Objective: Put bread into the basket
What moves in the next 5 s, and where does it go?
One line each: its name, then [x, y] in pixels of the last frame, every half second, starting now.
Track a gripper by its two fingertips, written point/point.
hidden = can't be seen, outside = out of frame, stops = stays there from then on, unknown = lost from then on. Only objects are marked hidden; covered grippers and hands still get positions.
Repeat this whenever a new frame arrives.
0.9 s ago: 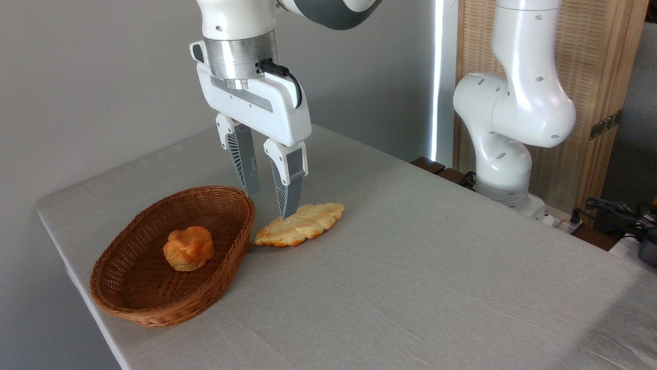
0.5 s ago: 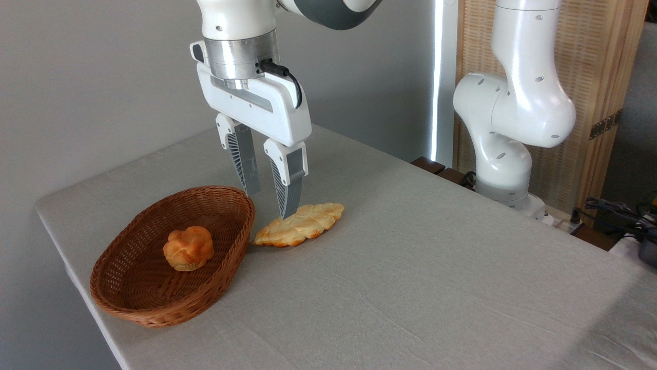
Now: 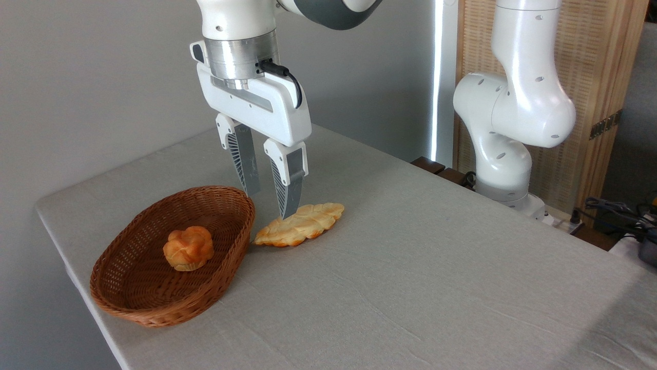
long pale croissant bread: [300, 224] [300, 224] [300, 224] [300, 224] [300, 224] [300, 224] [300, 225] [294, 220] [258, 196] [212, 189] [190, 205]
white gripper with grey fingers: [253, 194]/[287, 218] [253, 196]/[286, 219] [260, 201]/[291, 223] [268, 205]/[295, 228] [276, 210]/[297, 235] [279, 215]/[298, 239] [281, 217]/[298, 240] [275, 214]/[291, 233] [241, 187]/[258, 206] [195, 180]/[217, 197] [172, 199]/[199, 214]

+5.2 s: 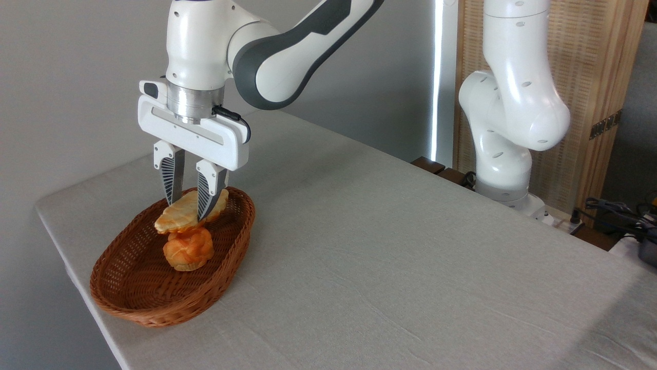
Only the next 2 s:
white gripper with grey fingers: [172, 206]/[201, 221] [168, 210]/[208, 228] [165, 198]/[207, 217] [197, 189]/[235, 211] [253, 188]/[281, 214]

